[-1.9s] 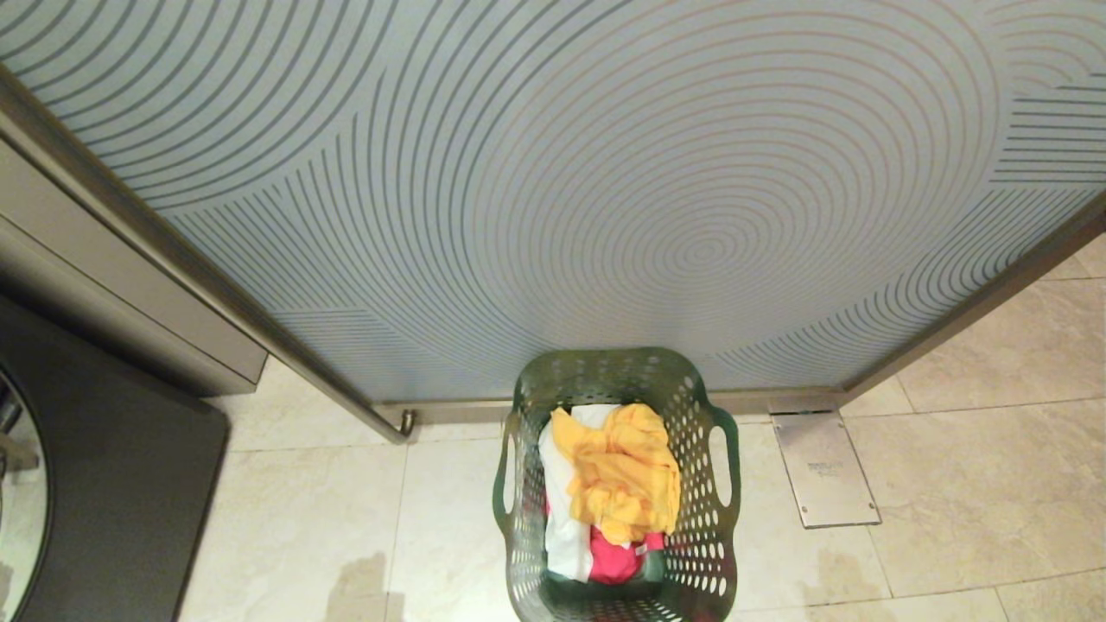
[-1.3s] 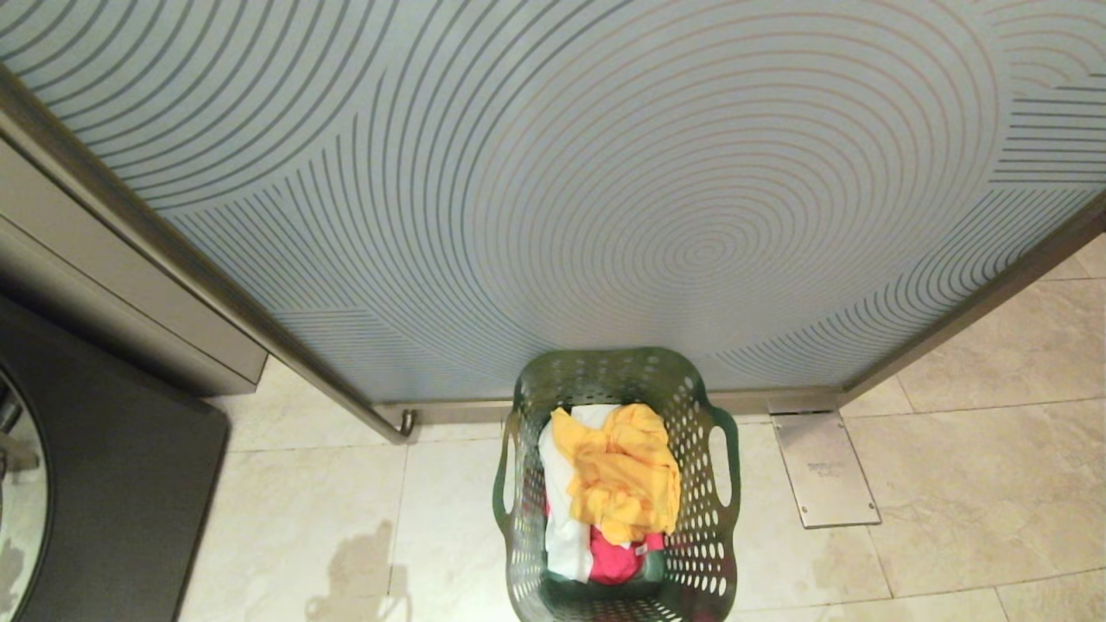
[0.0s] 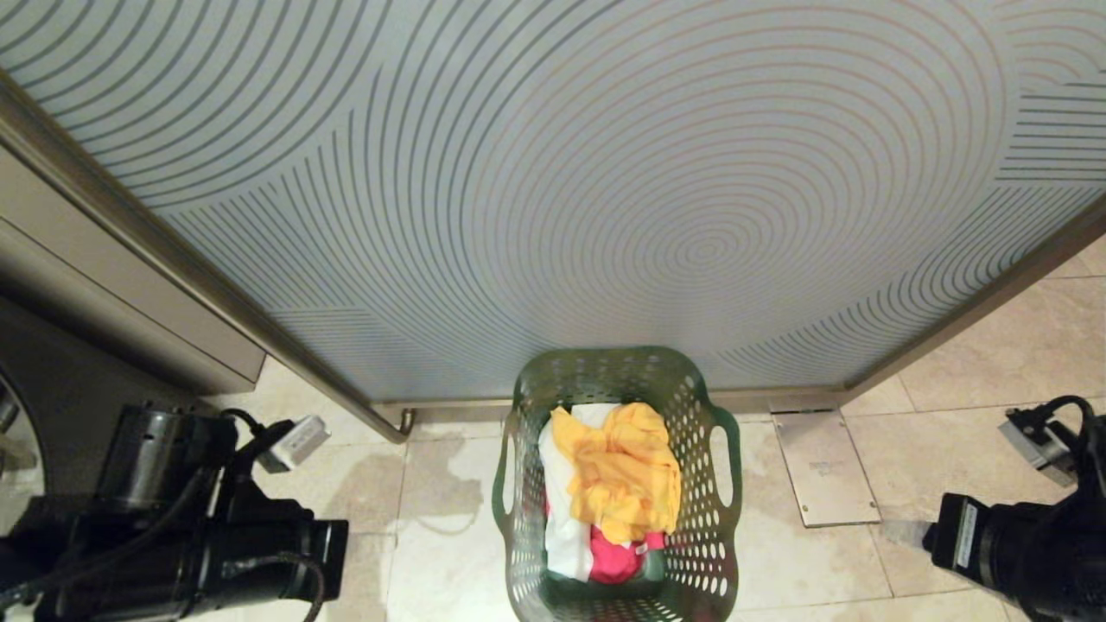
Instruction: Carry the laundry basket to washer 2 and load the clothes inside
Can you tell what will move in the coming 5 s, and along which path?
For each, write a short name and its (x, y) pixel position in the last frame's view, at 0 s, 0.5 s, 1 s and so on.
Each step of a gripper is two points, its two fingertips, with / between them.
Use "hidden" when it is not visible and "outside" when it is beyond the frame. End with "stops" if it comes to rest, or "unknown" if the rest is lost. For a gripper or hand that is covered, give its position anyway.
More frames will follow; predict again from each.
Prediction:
robot's left gripper: (391, 544)/(393, 544) (413, 573)/(448, 575) (390, 565)/(452, 567) (422, 511)/(487, 513) (438, 489)/(504, 489) (441, 467)/(508, 473) (450, 470)/(518, 475) (476, 499)/(544, 495) (511, 501)/(578, 499) (528, 494)/(595, 492) (537, 494)/(603, 493)
robot's right gripper: (885, 520)/(888, 521) (865, 571)/(868, 572) (881, 587)/(884, 587) (871, 557)/(895, 558) (829, 519)/(897, 528) (786, 463)/(859, 477) (761, 443)/(835, 459) (737, 434)/(808, 451) (725, 431)/(795, 446) (711, 433)/(782, 446) (733, 448)/(811, 461)

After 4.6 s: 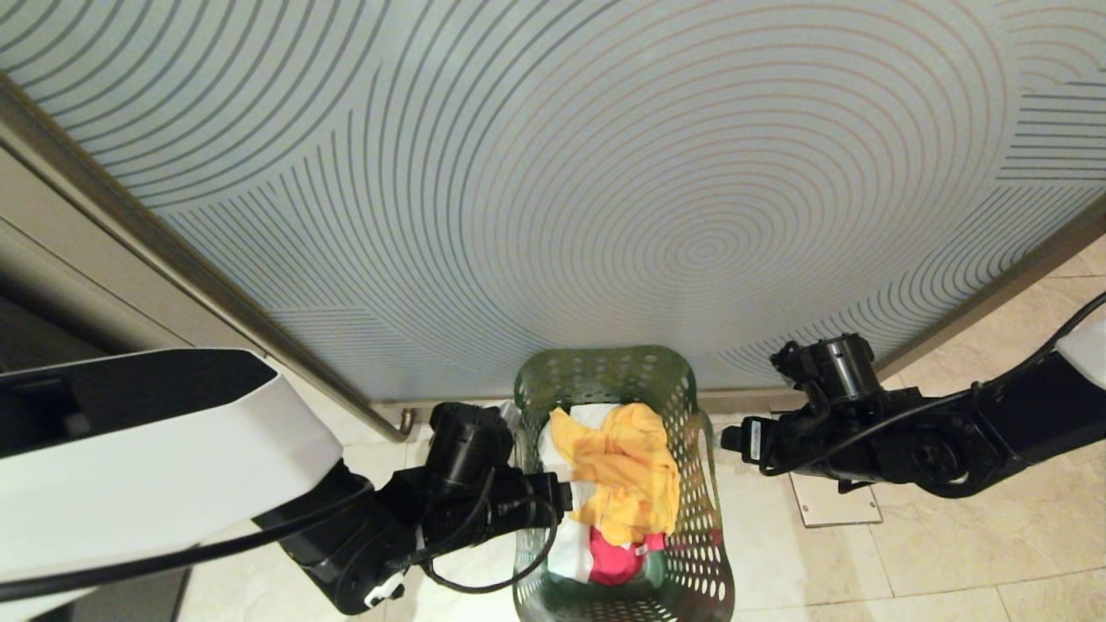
green perforated laundry basket: (619, 489) (623, 490) (629, 490) (631, 491) (631, 491) (631, 491) (631, 491) (631, 491) (631, 489) (635, 484) (643, 480)
robot's left gripper: (530, 495)/(596, 493) (538, 495)/(605, 494) (543, 497)/(610, 498) (544, 499)/(611, 499) (544, 500)/(611, 500) (546, 497)/(613, 497) (553, 486)/(619, 483) (558, 489)/(616, 485) (583, 491)/(592, 490) (601, 479)/(611, 479) (609, 488)/(620, 488)
robot's right gripper: (712, 435)/(784, 448) (736, 443)/(815, 457) (711, 417)/(782, 433) (684, 416)/(748, 436) (666, 401)/(725, 429) (645, 417)/(704, 445) (642, 430)/(701, 456) (640, 435)/(695, 458) (665, 452)/(673, 455) (658, 433)/(664, 436) (671, 433)/(676, 435)

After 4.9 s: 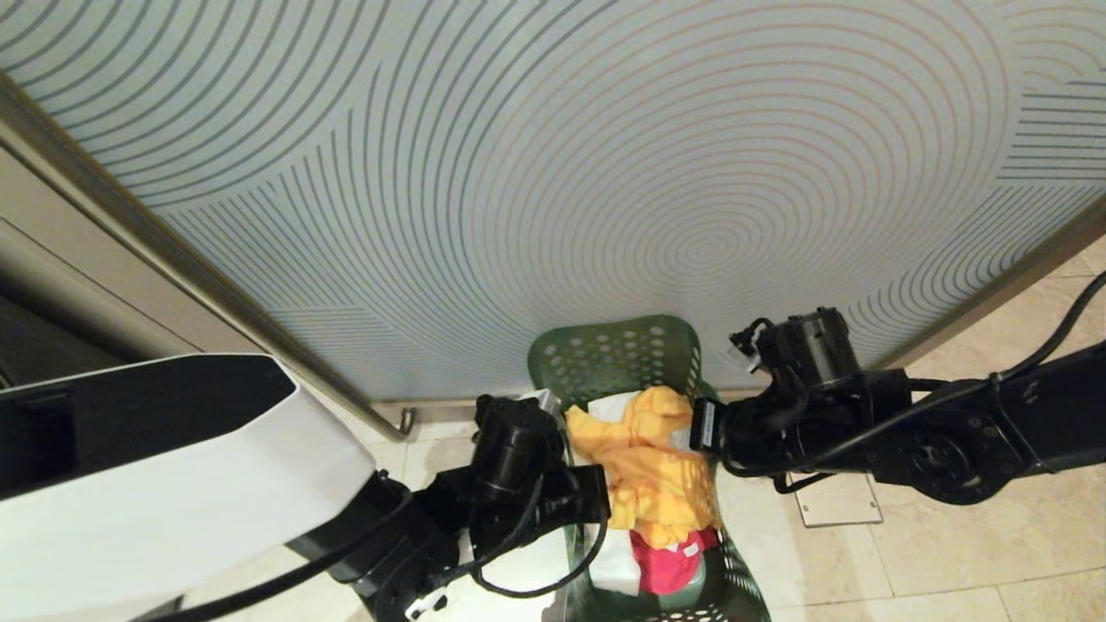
robot's left gripper: (606, 483)/(616, 483) (617, 496)/(628, 497) (622, 494)/(634, 495) (622, 487)/(634, 487) (623, 488)/(635, 489) (625, 489)/(637, 490) (622, 489)/(634, 490) (623, 493)/(635, 495) stops
robot's right gripper: (668, 433)/(674, 436) (676, 434)/(682, 436) (675, 438)/(681, 440) (666, 438)/(672, 440) (665, 439)/(671, 441) (665, 438)/(671, 441) (663, 441)/(669, 443) (665, 451)/(671, 452) (667, 453)/(673, 455) stops

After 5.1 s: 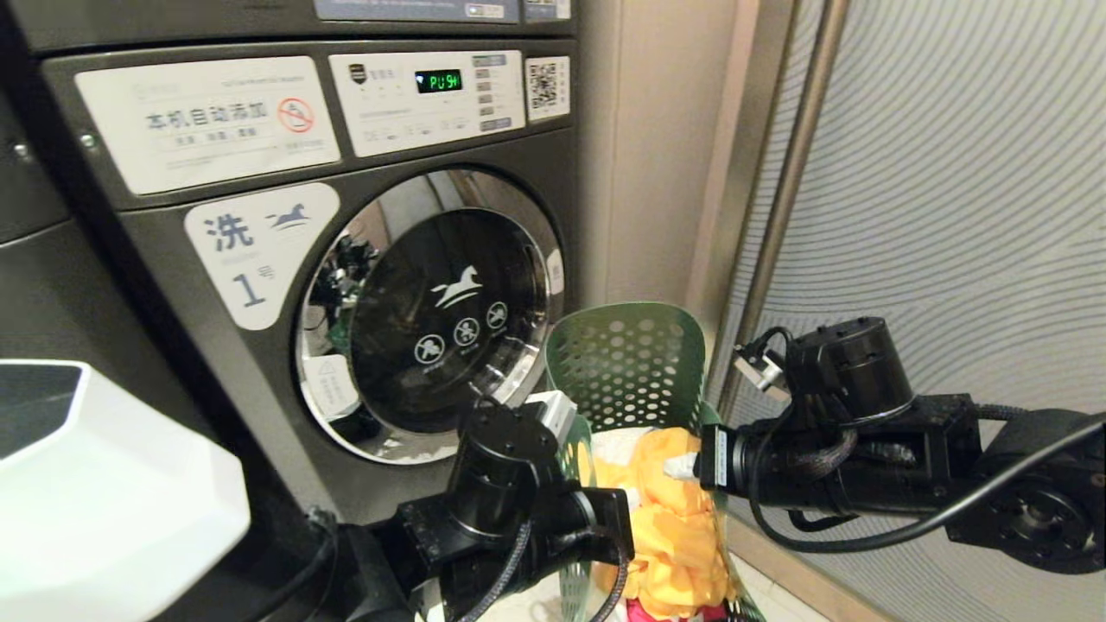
green perforated laundry basket: (650, 494) (650, 493) (646, 493) (649, 496) (648, 499) (645, 498) (662, 496) (683, 494) (706, 495) (731, 501) (735, 507)
robot's left gripper: (630, 496)/(642, 498) (632, 493)/(643, 494) (634, 488)/(646, 490) (634, 490)/(646, 492) (634, 490)/(646, 491) (632, 490)/(644, 491) (632, 490)/(644, 491) (652, 475)/(665, 476) (711, 494)/(724, 496) (756, 512)/(769, 515) (763, 522)/(776, 525)
robot's right gripper: (663, 459)/(669, 461) (663, 460)/(669, 462) (663, 461)/(669, 463) (664, 464)/(670, 466) (665, 466)/(671, 468) (666, 466)/(672, 467) (666, 466)/(672, 468) (693, 453)/(699, 455) (746, 455)/(752, 458) (764, 467)/(770, 470) (763, 486)/(769, 489)

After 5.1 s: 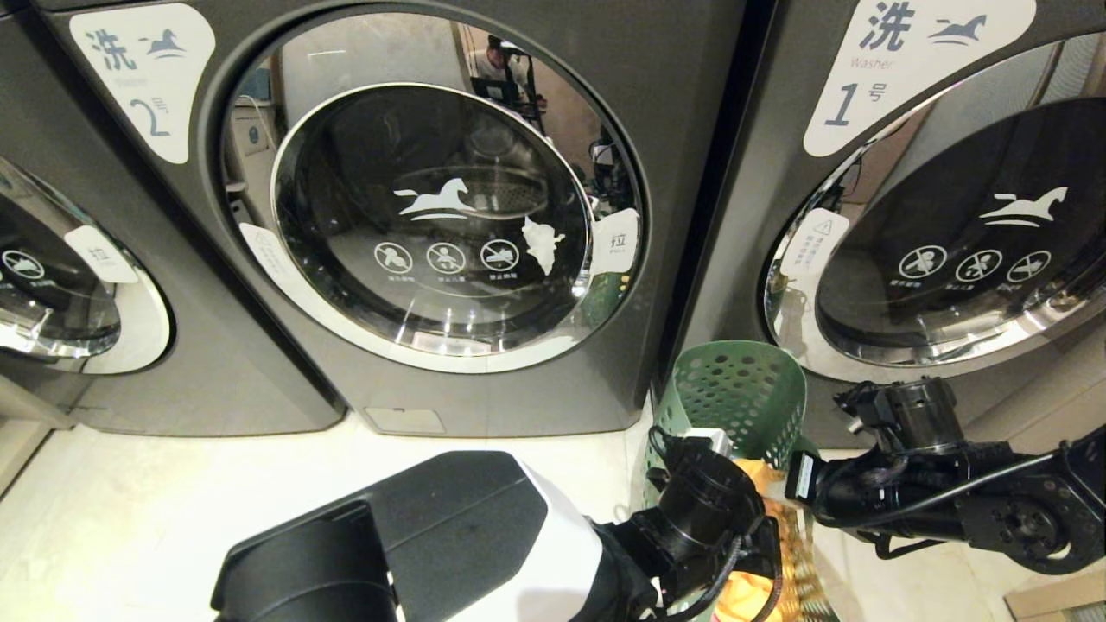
green perforated laundry basket: (734, 508) (734, 507) (734, 499) (733, 491) (731, 491) (737, 491) (754, 493) (777, 487) (802, 473) (810, 473) (814, 475)
robot's left gripper: (764, 525)/(777, 528) (765, 530)/(777, 533) (768, 525)/(780, 528) (758, 526)/(770, 529) (733, 517)/(786, 530) (699, 480)/(772, 490) (644, 480)/(723, 487) (636, 469)/(720, 476) (638, 467)/(725, 473) stops
robot's right gripper: (765, 484)/(770, 487) (767, 482)/(772, 485) (768, 480)/(773, 483) (773, 479)/(778, 482) (774, 482)/(779, 485) (788, 480)/(793, 483) (827, 481)/(832, 483) (860, 474)/(866, 476) (888, 442)/(893, 445) (893, 444)/(899, 446) (901, 439)/(909, 442)

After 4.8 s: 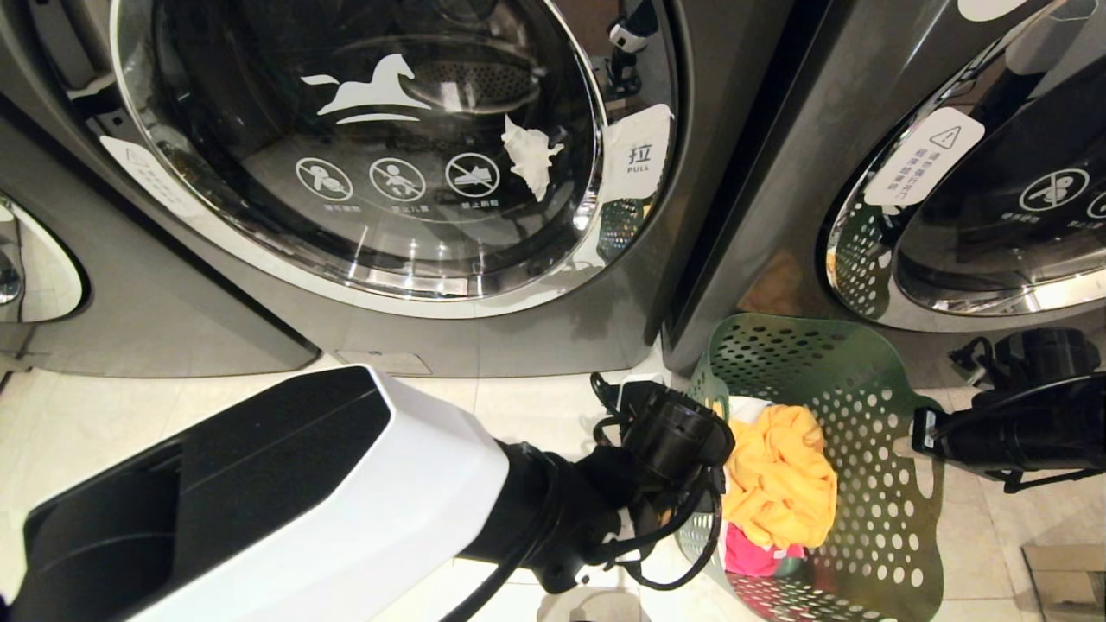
robot's left gripper: (638, 465)/(726, 470) (638, 465)/(727, 470) (636, 460)/(724, 464) (628, 443)/(715, 443) (642, 427)/(684, 426) (636, 402)/(639, 402) (564, 391)/(568, 390) (395, 451)/(399, 451) (244, 499)/(248, 498) (137, 544)/(142, 543) (107, 605)/(112, 604)
robot's right gripper: (900, 441)/(905, 443) (888, 436)/(921, 449) (890, 430)/(949, 454) (910, 417)/(985, 447) (974, 417)/(1008, 430) (1035, 467)/(1038, 469) (1056, 514)/(1060, 514) outside outside outside outside

